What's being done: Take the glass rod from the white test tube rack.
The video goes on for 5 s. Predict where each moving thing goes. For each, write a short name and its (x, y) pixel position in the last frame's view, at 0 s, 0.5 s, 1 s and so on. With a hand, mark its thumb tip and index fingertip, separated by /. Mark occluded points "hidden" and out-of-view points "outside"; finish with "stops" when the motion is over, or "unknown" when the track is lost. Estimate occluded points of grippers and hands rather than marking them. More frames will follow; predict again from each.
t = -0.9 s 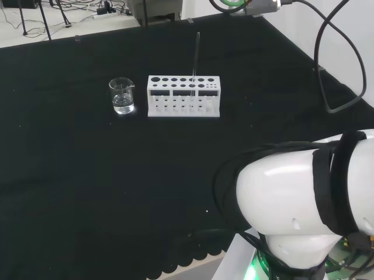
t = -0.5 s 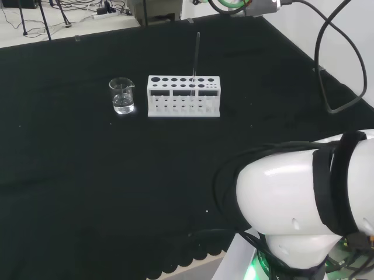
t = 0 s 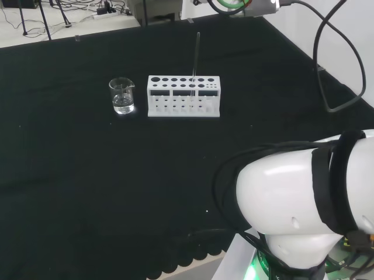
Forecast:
white robot hand: outside outside outside outside (189, 7)/(185, 1) (191, 16)/(184, 12) (198, 32)/(192, 27) (197, 41)/(191, 37) (196, 48)/(191, 43) stops

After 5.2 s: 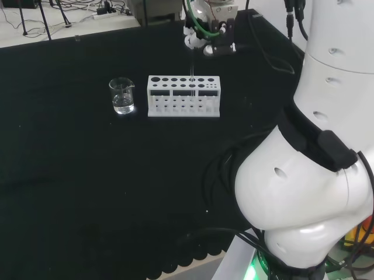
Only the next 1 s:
clear glass rod: (192, 67) (191, 52) (193, 33)
white robot hand: (193, 47)/(188, 43) (190, 31)/(185, 27) (193, 16)/(188, 16)

